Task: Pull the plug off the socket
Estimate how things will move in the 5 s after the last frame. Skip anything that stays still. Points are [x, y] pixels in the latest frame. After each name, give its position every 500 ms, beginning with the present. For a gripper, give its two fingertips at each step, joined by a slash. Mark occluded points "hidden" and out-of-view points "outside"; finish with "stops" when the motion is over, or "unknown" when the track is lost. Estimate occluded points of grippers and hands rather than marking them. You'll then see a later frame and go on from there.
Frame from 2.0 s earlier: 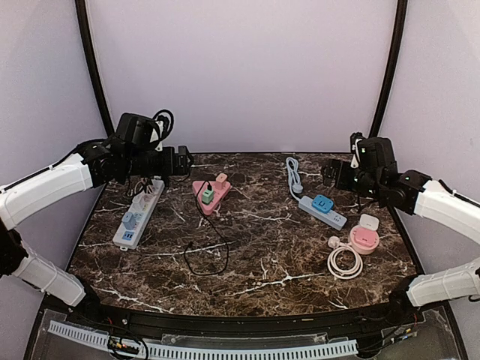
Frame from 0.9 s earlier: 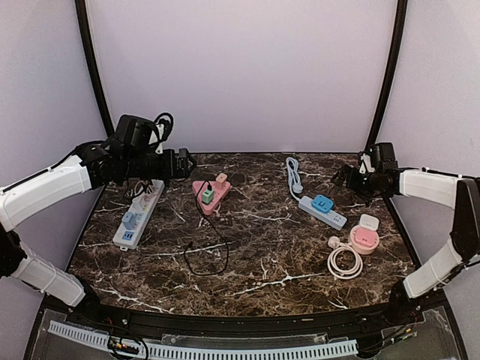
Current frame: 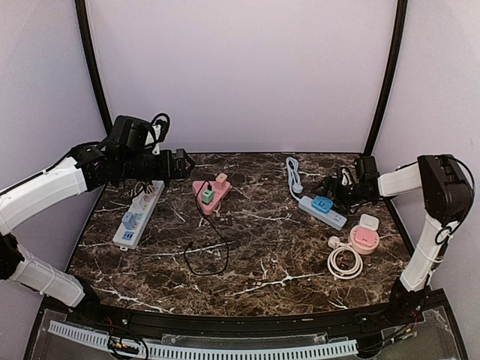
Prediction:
blue plug adapter: [323, 204] [313, 211] [300, 216] [292, 217] [292, 217] [292, 217] [292, 217] [292, 216] [290, 215] [291, 209] [300, 192]
light blue power strip: [323, 212] [311, 219] [296, 224] [287, 224] stops
robot's left gripper: [166, 168]/[194, 165] [167, 170]/[194, 166] [173, 175]/[200, 171] [210, 199]/[232, 192] [263, 220]/[268, 217] [283, 224]/[285, 223] [286, 232]/[286, 232] stops
robot's right gripper: [312, 191]/[327, 205] [310, 201]/[326, 213] [277, 226]/[295, 238] [290, 211]/[302, 226] [290, 212]/[296, 224] [293, 212]/[298, 223] [293, 213]/[296, 221] [294, 215]/[295, 219] [294, 213]/[294, 217] [294, 210]/[294, 213] [300, 191]/[301, 194]

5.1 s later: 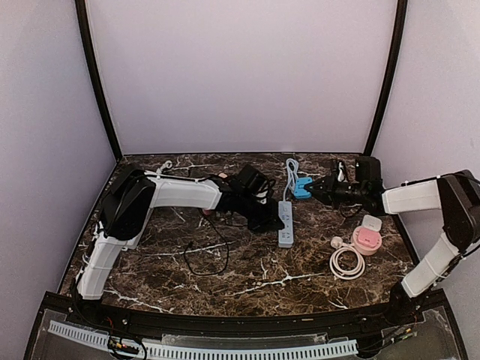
blue plug adapter: [303, 187] [338, 182] [348, 188] [347, 191] [344, 193] [343, 193] [343, 193] [343, 193] [343, 193] hidden hidden
light blue power strip: [286, 223] [286, 223] [286, 223] [286, 223] [286, 223] [286, 223] [286, 223] [286, 223] [282, 223] [272, 220] [266, 218]
white plug adapter: [371, 223] [371, 223] [371, 223] [371, 223] [371, 223] [371, 223] [369, 223] [351, 221] [304, 214] [290, 208] [284, 205]
pink plug adapter: [368, 238] [368, 238] [368, 238] [368, 238] [368, 238] [368, 238] [367, 238] [352, 236] [311, 229] [295, 223] [291, 220]
round pink socket: [367, 241] [367, 241] [367, 241] [367, 241] [367, 241] [367, 241] [365, 241] [350, 240] [310, 233] [294, 227] [289, 224]
coiled white cord: [347, 261] [347, 261] [347, 261] [347, 261] [347, 261] [347, 261] [345, 261] [337, 263] [311, 263] [292, 257] [287, 254]
robot's left gripper: [283, 228]/[283, 228] [271, 201]/[271, 201] [249, 207]/[249, 207] [246, 207]/[246, 207] [247, 206]/[247, 206] [248, 205]/[248, 205] [250, 206]/[250, 206] [250, 206]/[250, 206] [252, 209]/[252, 209] [253, 212]/[254, 212] [255, 216]/[255, 216]
robot's right gripper: [305, 187]/[307, 190] [340, 180]/[344, 182] [347, 185]/[351, 185] [344, 187]/[350, 186] [335, 187]/[349, 186] [346, 193]/[372, 199] [364, 212]/[385, 228] [346, 216]/[364, 235] [296, 232]/[317, 248] [276, 220]/[298, 235] [292, 193]/[306, 203]

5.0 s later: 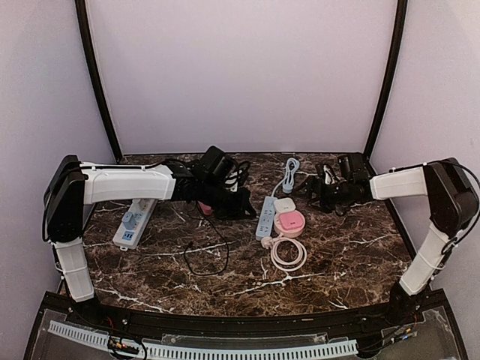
white plug adapter: [284, 205] [284, 205] [284, 205] [284, 205] [282, 214] [280, 223] [277, 230] stops
pink plug adapter: [291, 220] [291, 220] [291, 220] [291, 220] [286, 230] [281, 241] [276, 250] stops
round pink socket: [289, 224] [289, 224] [289, 224] [289, 224] [285, 234] [280, 244] [276, 253] stops
coiled white cord: [287, 254] [287, 254] [287, 254] [287, 254] [278, 263] [268, 273] [260, 282] stops
robot's left gripper: [255, 216]/[255, 216] [255, 217]/[256, 217] [256, 217]/[256, 217] [258, 217]/[258, 217] [261, 222]/[261, 222] [273, 228]/[273, 228] [273, 242]/[273, 242] [274, 250]/[274, 250] stops
robot's right gripper: [293, 193]/[307, 204] [286, 192]/[294, 200] [284, 199]/[289, 207] [284, 200]/[286, 205] [291, 210]/[292, 212] [282, 228]/[283, 230] [278, 229]/[281, 232] [280, 230]/[282, 233] [280, 228]/[280, 230] stops

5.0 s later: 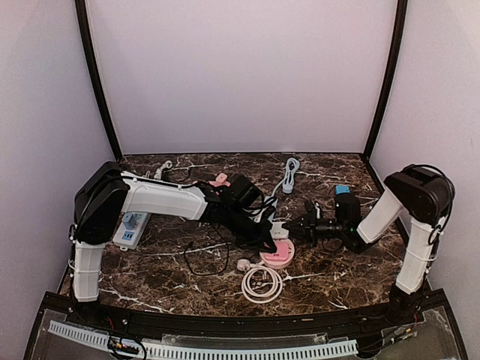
white plug adapter: [279, 230] [282, 218] [321, 208] [352, 217] [350, 219] [349, 220] [349, 220] hidden hidden hidden hidden
robot's left gripper: [273, 251]/[273, 251] [272, 249]/[272, 249] [276, 232]/[276, 232] [262, 220]/[262, 220] [257, 225]/[257, 225] [255, 231]/[255, 231] [259, 240]/[259, 240] [260, 251]/[260, 251] [262, 257]/[262, 257] [264, 257]/[264, 257] [267, 247]/[267, 247]
robot's right gripper: [283, 226]/[284, 230] [288, 213]/[289, 216] [322, 192]/[326, 194] [351, 210]/[355, 209] [343, 215]/[353, 211] [312, 219]/[330, 216] [285, 231]/[298, 233] [276, 237]/[288, 240] [276, 243]/[288, 247] [273, 243]/[285, 246] [270, 248]/[281, 249]

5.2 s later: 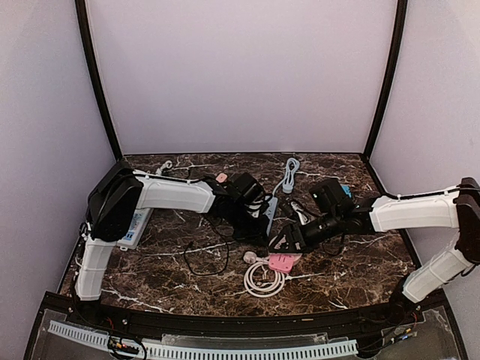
pink plug adapter: [281, 262] [281, 262] [281, 262] [282, 262] [285, 260] [288, 252] [292, 243] [296, 240] [296, 244] [295, 246] [291, 250]
round pink socket: [286, 251] [287, 250] [287, 250] [287, 250] [290, 249] [295, 242] [299, 235] [304, 235] [305, 240] [305, 243] [302, 247]
coiled white cord: [264, 276] [264, 276] [264, 276] [264, 276] [264, 273] [264, 265] [267, 253] [271, 248] [271, 250] [271, 251] [267, 253]
robot's left gripper: [268, 244]/[268, 244] [265, 244]/[266, 244] [259, 261]/[267, 258] [268, 271]/[277, 264] [275, 267]/[281, 261] [279, 251]/[282, 248] [286, 239]/[289, 236] [292, 239]/[298, 232] [297, 245]/[299, 241] [296, 246]/[299, 243] [292, 248]/[295, 245]
robot's right gripper: [270, 250]/[281, 251] [280, 240]/[297, 239] [283, 234]/[299, 235] [285, 233]/[301, 236] [286, 232]/[301, 236] [289, 231]/[305, 235] [299, 232]/[316, 236] [303, 234]/[321, 238] [304, 240]/[322, 244] [302, 241]/[320, 243] [296, 238]/[315, 240]

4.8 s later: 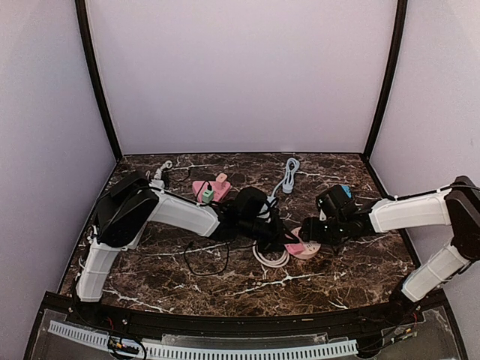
pink plug adapter: [294, 247] [287, 256] [275, 264] [266, 264] [252, 248] [239, 224] [244, 183] [238, 186] [241, 193] [245, 198] [245, 200]
round pink socket: [305, 243] [299, 253] [288, 262] [280, 265] stops
coiled white cord: [271, 251] [262, 257] [249, 263] [242, 267] stops
robot's left gripper: [295, 246]/[298, 243] [288, 254]/[291, 251] [276, 264]/[279, 262] [268, 266]/[272, 264] [261, 262]/[264, 259] [238, 230]/[241, 229] [246, 178]/[250, 179] [240, 180]/[244, 182] [243, 186]/[249, 190] [246, 187]/[258, 195] [235, 160]/[254, 167]
robot's right gripper: [299, 236]/[318, 239] [292, 244]/[312, 246] [283, 262]/[305, 261] [275, 265]/[297, 264] [275, 268]/[298, 266] [285, 254]/[308, 251] [293, 217]/[315, 219] [291, 207]/[312, 210] stops

